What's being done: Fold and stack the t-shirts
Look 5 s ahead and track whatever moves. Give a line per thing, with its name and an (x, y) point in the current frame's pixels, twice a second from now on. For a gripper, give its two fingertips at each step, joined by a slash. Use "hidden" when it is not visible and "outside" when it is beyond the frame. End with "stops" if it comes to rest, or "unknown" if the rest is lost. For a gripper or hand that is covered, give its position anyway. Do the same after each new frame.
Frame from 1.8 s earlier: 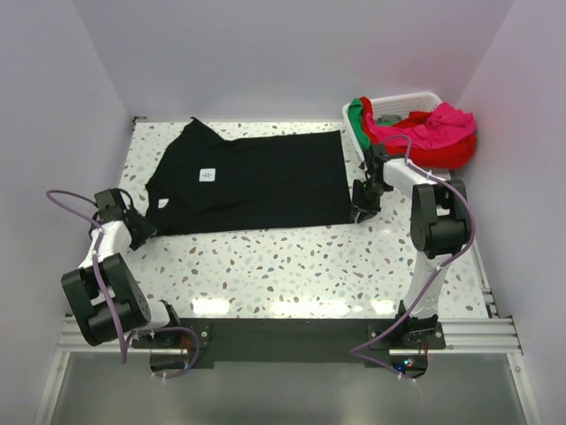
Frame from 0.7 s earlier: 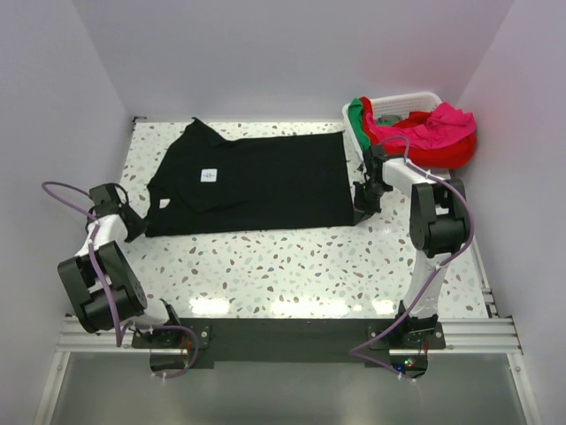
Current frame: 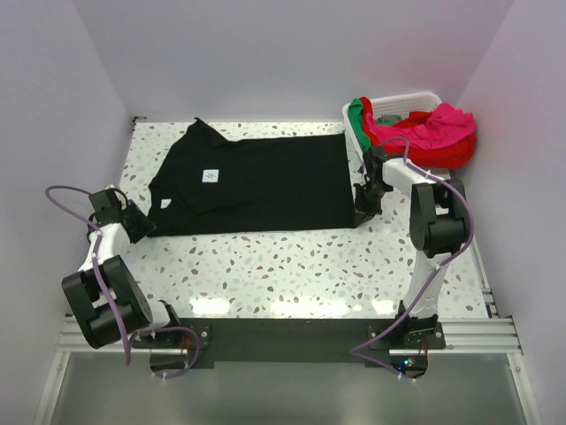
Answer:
black t-shirt: (250, 184) (250, 184) (250, 184) (250, 186) (250, 192) (250, 198) stops
robot's left gripper: (147, 231)/(153, 226) (147, 235)/(154, 229) (147, 236)/(154, 231) (148, 235)/(149, 235) (139, 241)/(140, 240) (120, 241)/(136, 231) (178, 226)/(191, 217) (186, 226)/(200, 218) (193, 219)/(206, 211) (217, 196)/(230, 189) (222, 177)/(234, 170)
robot's right gripper: (356, 225)/(356, 225) (356, 225)/(356, 225) (355, 225)/(355, 225) (356, 226)/(356, 226) (359, 230)/(359, 230) (357, 235)/(372, 236) (325, 223)/(341, 224) stops

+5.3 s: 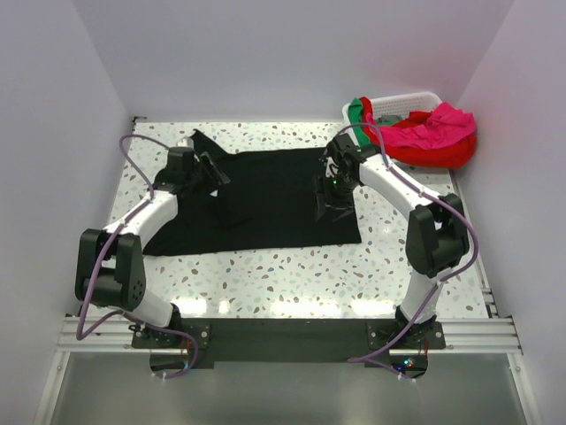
black t-shirt: (250, 198) (250, 198) (251, 198) (252, 198) (254, 198) (257, 207) (257, 229) (256, 242) stops
robot's left gripper: (215, 187)/(228, 179) (217, 209)/(230, 200) (230, 208)/(244, 201) (228, 197)/(242, 189) (202, 223)/(216, 213) (205, 235)/(218, 223) (201, 265)/(213, 249) (193, 279)/(204, 260) (180, 204)/(197, 189) (193, 161)/(211, 153) (188, 153)/(205, 145)
robot's right gripper: (316, 219)/(332, 220) (315, 220)/(331, 220) (315, 220)/(331, 221) (314, 220)/(330, 220) (315, 218)/(330, 216) (319, 233)/(334, 232) (323, 263)/(338, 263) (322, 275)/(338, 274) (329, 215)/(347, 214) (348, 186)/(362, 188) (354, 189)/(366, 191)

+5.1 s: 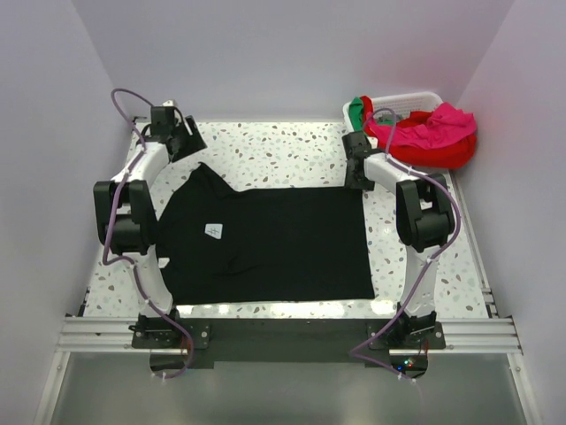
black t-shirt: (256, 243) (256, 243) (256, 243) (256, 243) (256, 243) (253, 233) (250, 222) (249, 219) (248, 229) (248, 236) (248, 237)
robot's left gripper: (188, 153)/(205, 145) (192, 158)/(208, 151) (195, 161)/(208, 155) (196, 161)/(204, 156) (202, 161)/(203, 160) (204, 144)/(204, 144) (202, 129)/(202, 129) (189, 143)/(189, 143) (179, 169)/(179, 169) (174, 190)/(174, 190) (173, 202)/(173, 202)
robot's right gripper: (354, 188)/(366, 189) (353, 186)/(363, 188) (354, 186)/(356, 187) (354, 186)/(356, 187) (354, 187)/(356, 187) (355, 187)/(355, 188) (351, 167)/(351, 167) (352, 170)/(353, 170) (356, 187)/(356, 187) (359, 203)/(359, 203) (353, 210)/(369, 211)

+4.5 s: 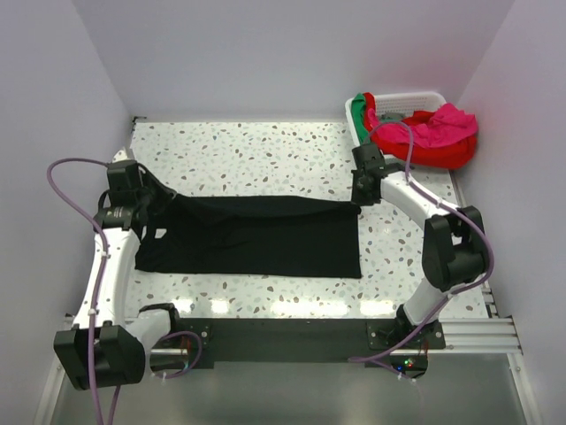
robot's left gripper: (174, 192)/(174, 192) (173, 203)/(173, 203) (172, 211)/(172, 211) (171, 211)/(171, 211) (170, 212)/(170, 212) (184, 230)/(184, 230) (174, 230)/(174, 230) (172, 228)/(172, 228) stops
robot's right gripper: (358, 204)/(359, 204) (354, 209)/(370, 209) (347, 223)/(362, 223) (349, 230)/(358, 230) (352, 232)/(355, 232) (310, 212)/(324, 210) (225, 245)/(236, 239) (209, 251)/(219, 245) (204, 240)/(214, 234) (211, 238)/(215, 235) (215, 239)/(216, 238)

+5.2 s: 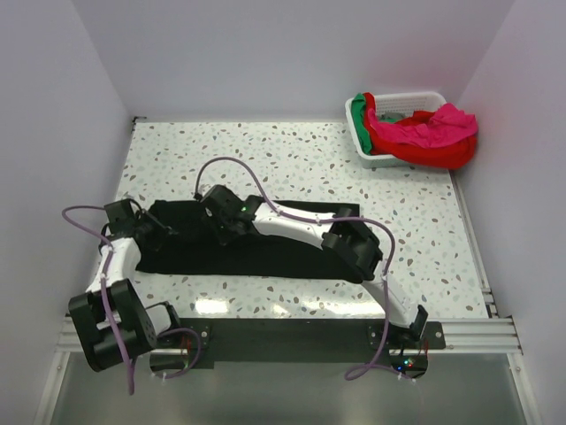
robot's left gripper: (175, 232)/(175, 232) (180, 245)/(180, 245) (182, 252)/(187, 246) (178, 241)/(185, 234) (182, 240)/(188, 233) (186, 248)/(192, 240) (178, 238)/(184, 230) (170, 210)/(176, 202) (182, 213)/(188, 205) (185, 208)/(191, 200) (186, 203)/(192, 196)
robot's right gripper: (219, 240)/(220, 240) (228, 246)/(229, 245) (232, 250)/(234, 248) (236, 251)/(239, 249) (239, 251)/(242, 248) (243, 251)/(246, 249) (249, 246)/(260, 237) (311, 223)/(324, 219) (336, 234)/(350, 231) (340, 236)/(350, 234) (345, 241)/(346, 241)

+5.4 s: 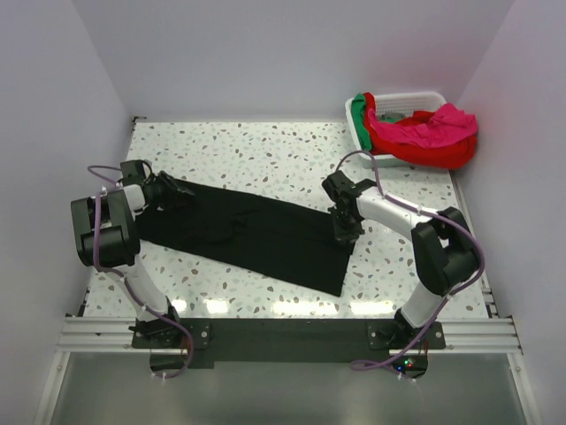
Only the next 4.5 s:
black t-shirt: (245, 232) (244, 231) (245, 230) (246, 226) (252, 218) (246, 219) stops
robot's left gripper: (187, 201)/(192, 194) (186, 199)/(191, 191) (185, 191)/(191, 184) (196, 200)/(203, 192) (218, 171)/(225, 165) (235, 157)/(243, 153) (240, 153)/(251, 147) (222, 191)/(236, 185) (207, 247)/(223, 240) (207, 263)/(223, 256)
robot's right gripper: (343, 245)/(345, 244) (333, 245)/(348, 242) (333, 232)/(344, 230) (330, 240)/(341, 238) (310, 262)/(320, 261) (275, 284)/(286, 284) (262, 276)/(281, 272) (297, 282)/(316, 277) (293, 285)/(310, 281) (301, 292)/(312, 290)

